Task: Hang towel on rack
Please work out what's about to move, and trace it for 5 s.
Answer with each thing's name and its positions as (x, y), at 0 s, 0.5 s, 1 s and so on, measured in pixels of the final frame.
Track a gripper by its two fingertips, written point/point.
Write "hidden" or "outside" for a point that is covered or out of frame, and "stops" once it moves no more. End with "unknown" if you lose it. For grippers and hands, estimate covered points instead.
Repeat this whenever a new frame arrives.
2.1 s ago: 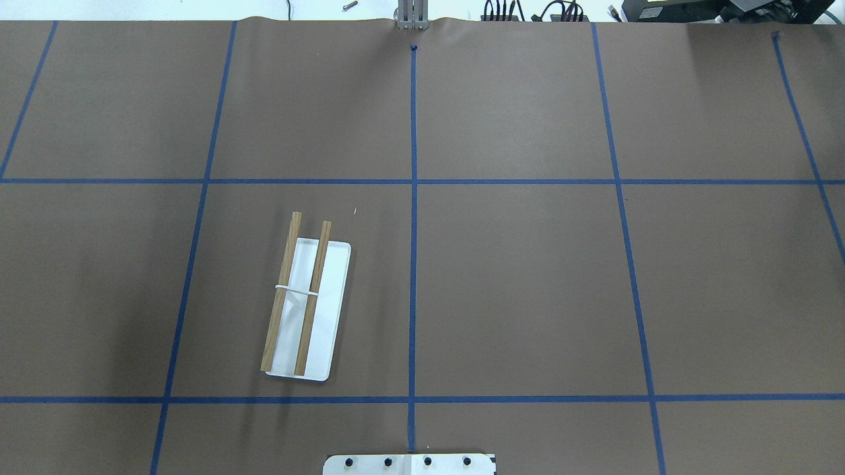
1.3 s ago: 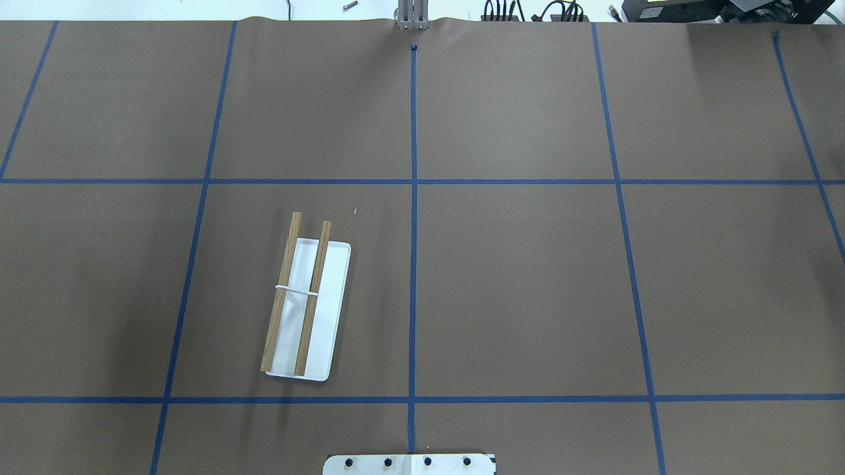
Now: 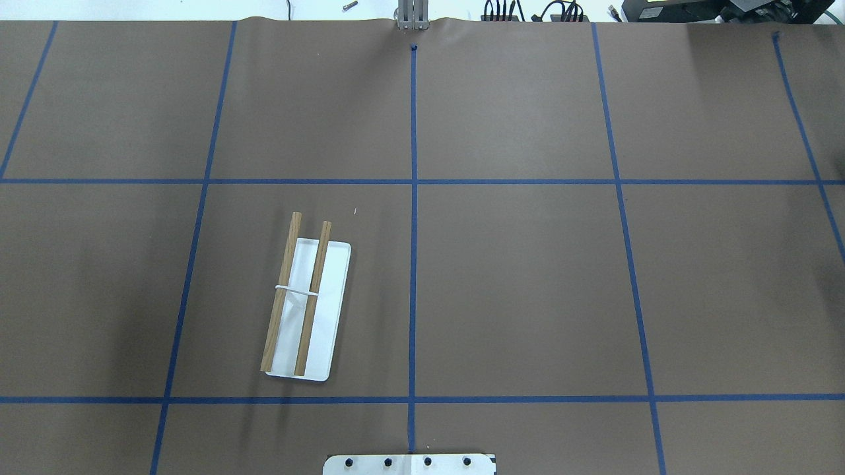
blue towel: hidden hidden hidden hidden hidden hidden hidden (819, 78) (750, 80) (642, 117) (574, 151)
robot's left gripper: outside outside outside outside outside outside outside outside outside (29, 33)/(73, 36) (198, 74)/(239, 47)
robot's right gripper: outside outside outside outside outside outside outside outside outside (683, 38)/(684, 37) (607, 77)/(608, 76)

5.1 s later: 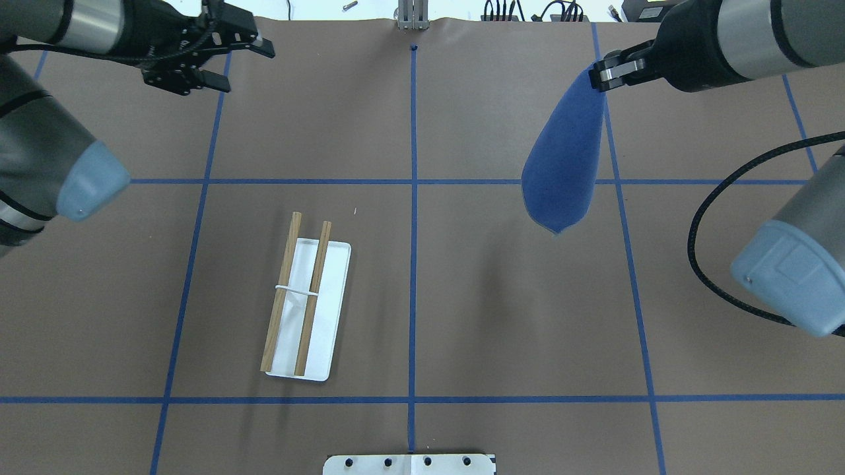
blue towel: (564, 158) (508, 161) (446, 155) (418, 157) (412, 156) (424, 139) (424, 126) (411, 128) (370, 147) (332, 165) (296, 182)
robot's left gripper: (229, 84)/(270, 53) (317, 122)/(355, 75) (367, 148)/(404, 97) (400, 141)/(428, 79) (405, 127)/(426, 71) (412, 117)/(425, 80) (419, 99)/(420, 97) (415, 89)/(415, 87) (365, 118)/(366, 116) (325, 138)/(326, 137) (297, 162)/(298, 162)
robot's right gripper: (595, 79)/(596, 79) (540, 80)/(541, 80) (461, 69)/(462, 69) (425, 79)/(426, 79) (413, 87)/(415, 87) (417, 86)/(418, 86) (422, 87)/(434, 89) (421, 82)/(470, 96) (503, 80)/(559, 87) (588, 66)/(641, 63) (649, 64)/(701, 52)

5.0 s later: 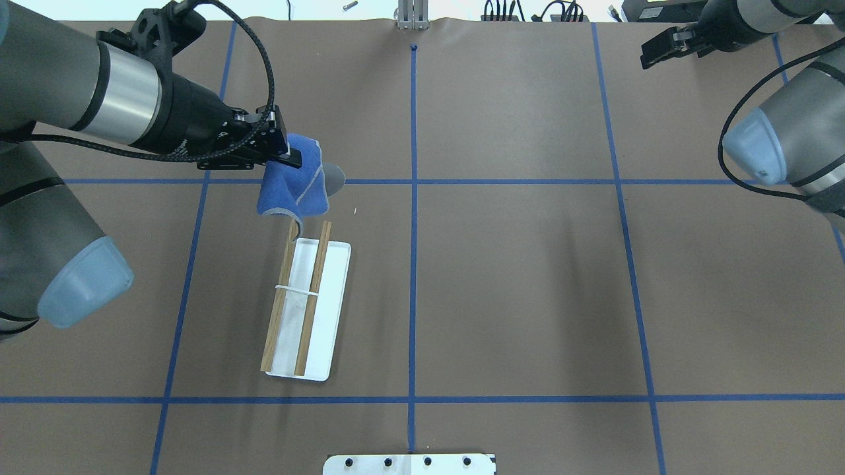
blue towel: (297, 182) (285, 187) (291, 197) (292, 223) (284, 240) (293, 240) stops
robot's left gripper: (298, 161)/(300, 160) (288, 176)/(289, 176) (286, 195)/(286, 196) (296, 231)/(296, 233) (273, 247)/(274, 249) (265, 225)/(273, 252) (206, 127)/(229, 172) (61, 58)/(102, 93) outside outside outside
robot's right gripper: (646, 64)/(698, 53) (677, 56)/(728, 43) (694, 47)/(747, 35) (711, 43)/(765, 32) (735, 44)/(789, 32) (738, 43)/(792, 31) (749, 41)/(803, 31) (821, 48)/outside outside outside outside

